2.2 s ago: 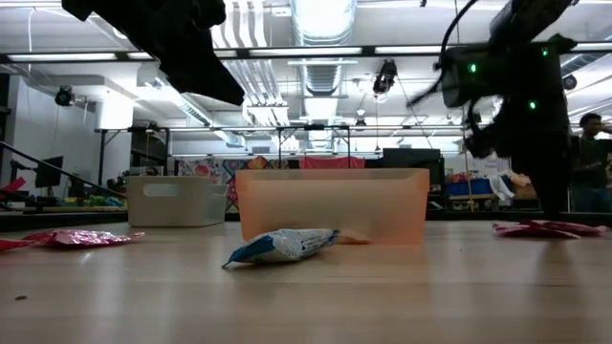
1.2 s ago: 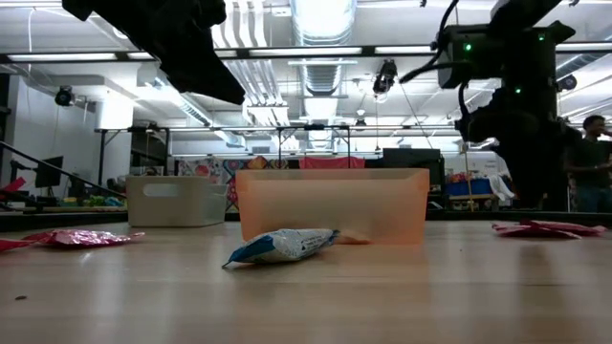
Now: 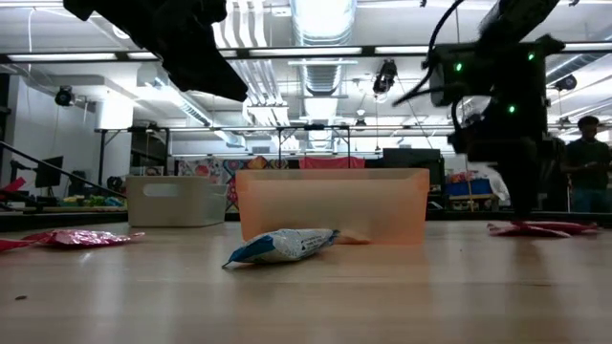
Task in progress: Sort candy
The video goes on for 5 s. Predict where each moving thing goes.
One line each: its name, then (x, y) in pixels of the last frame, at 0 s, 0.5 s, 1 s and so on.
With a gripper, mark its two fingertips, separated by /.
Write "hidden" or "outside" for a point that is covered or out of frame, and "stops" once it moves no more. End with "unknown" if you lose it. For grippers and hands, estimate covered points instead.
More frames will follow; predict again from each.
red candy packet: (556, 227) (557, 227) (557, 227) (555, 227) (546, 224) (540, 218) (491, 183) (402, 120) (352, 101) (336, 121) hidden
robot's left gripper: (243, 96)/(244, 91) (244, 96)/(244, 91) (244, 95)/(244, 90) (245, 94)/(245, 89) (245, 94)/(245, 89) (245, 94)/(245, 89) (245, 94)/(246, 89) (248, 90)/(249, 84) (248, 90)/(249, 84) (252, 85)/(252, 79) (252, 85)/(252, 79)
robot's right gripper: (523, 211)/(523, 211) (537, 180)/(537, 180) (559, 201)/(566, 198) (582, 231)/(581, 221) (572, 244)/(571, 237) (563, 236)/(563, 235) (528, 193)/(529, 193) (381, 111)/(381, 112) (346, 110)/(347, 111) (333, 129)/(334, 130) (331, 148)/(332, 148)

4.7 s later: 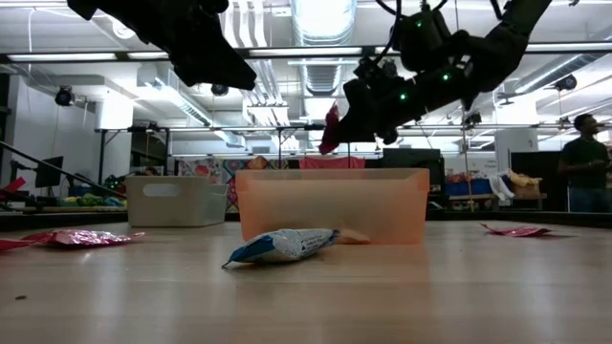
red candy packet: (2, 245) (2, 245) (2, 245) (2, 245) (2, 245) (2, 245) (2, 245) (2, 245) (2, 241) (21, 212) (128, 132)
robot's left gripper: (252, 85)/(253, 79) (251, 86)/(252, 80) (243, 97)/(245, 91) (222, 113)/(224, 104) (111, 112)/(114, 98) outside outside outside outside outside outside
robot's right gripper: (327, 139)/(328, 139) (325, 153)/(327, 153) (320, 160)/(331, 161) (321, 152)/(332, 152) (326, 112)/(335, 115) (335, 89)/(343, 94) (343, 92)/(349, 98) (343, 87)/(348, 94) (343, 87)/(348, 94) (345, 89)/(350, 95) (343, 77)/(342, 85)

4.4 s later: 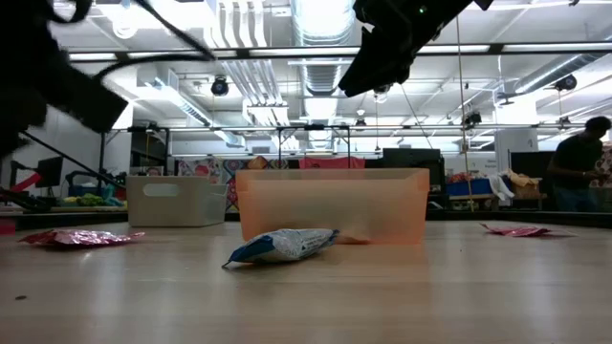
red candy packet: (0, 227) (107, 148) (214, 69) (300, 11) (301, 36) (302, 61) (328, 125) hidden hidden hidden hidden
robot's left gripper: outside outside outside outside outside outside (240, 59)/(241, 51) (200, 103)/(203, 98) (167, 120)/(165, 109) (35, 99)/(18, 69) outside
robot's right gripper: (343, 88)/(348, 94) (354, 92)/(353, 98) outside outside outside outside (329, 113)/(329, 113) (325, 165)/(327, 164) (323, 172)/(334, 170) (330, 122)/(339, 122) (347, 76)/(353, 80)

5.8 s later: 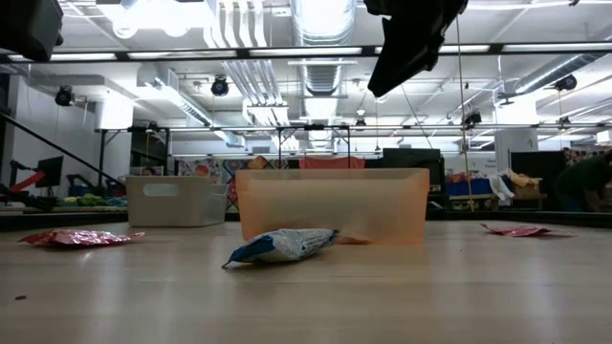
silver-white candy packet: hidden hidden hidden hidden hidden (98, 77) (175, 104) (185, 152) hidden hidden hidden
robot's left gripper: outside outside outside outside (3, 146)/(1, 146) (162, 49)/(162, 49) (182, 107)/(183, 107) (188, 165)/(190, 165) (191, 154)/(199, 155) (219, 99)/(224, 95) (220, 70)/(217, 65)
robot's right gripper: (373, 90)/(377, 94) (372, 91)/(377, 96) (377, 100)/(381, 105) (379, 104)/(383, 108) (375, 102)/(380, 106) (379, 113)/(383, 116) (375, 113)/(380, 115) (372, 110)/(379, 114) (381, 109)/(388, 114) (434, 107)/(443, 118) (579, 108)/(594, 113)

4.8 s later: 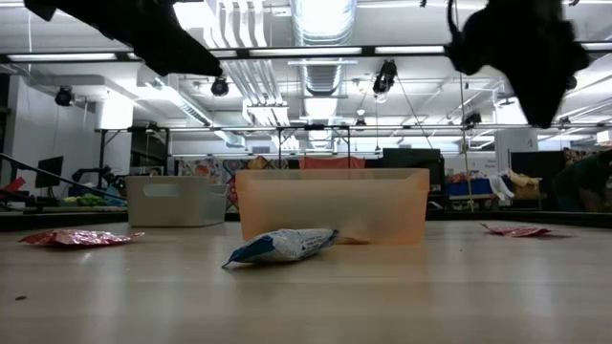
dark brown candy packet: hidden hidden hidden hidden hidden hidden (483, 89) (362, 104) (359, 146) (355, 188) (352, 230)
robot's left gripper: (219, 71)/(217, 66) (224, 68)/(222, 64) (240, 63)/(239, 60) (258, 68)/(257, 66) (269, 79)/(268, 78) (269, 78)/(268, 76) (270, 73)/(271, 70) (257, 85)/(258, 80) (242, 97)/(244, 90) (227, 107)/(228, 96) (81, 159)/(75, 146)
robot's right gripper: (536, 121)/(548, 124) outside outside outside outside outside (459, 49)/(459, 49) (367, 102)/(368, 102) (358, 127)/(360, 128) (350, 111)/(360, 114) (351, 71)/(359, 75)

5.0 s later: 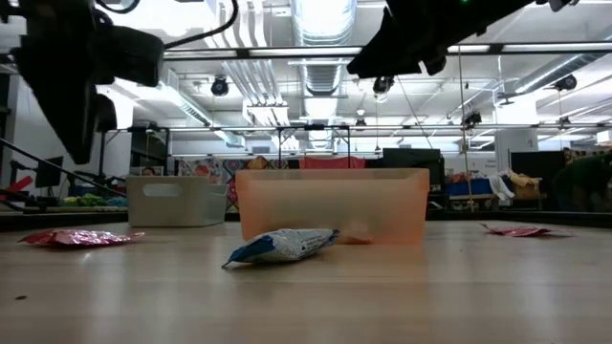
shiny pink-red candy packet: (81, 238) (81, 238) (81, 238) (88, 231) (115, 197) (184, 124) (271, 74) (295, 144) hidden hidden hidden
robot's left gripper: (81, 159)/(75, 146) (77, 181)/(63, 172) (73, 228)/(45, 233) (75, 242)/(53, 252) (81, 232)/(80, 232) (176, 107)/(176, 107) (283, 63)/(283, 63) (291, 140)/(291, 140) (290, 143)/(293, 140) (256, 100)/(258, 94) (159, 62)/(152, 46)
robot's right gripper: (351, 71)/(359, 75) (348, 72)/(354, 78) (351, 81)/(358, 86) (351, 87)/(357, 91) (351, 88)/(358, 93) (354, 93)/(360, 96) (354, 94)/(360, 97) (354, 93)/(361, 97) (354, 93)/(361, 97) (357, 92)/(362, 100) (367, 88)/(369, 94)

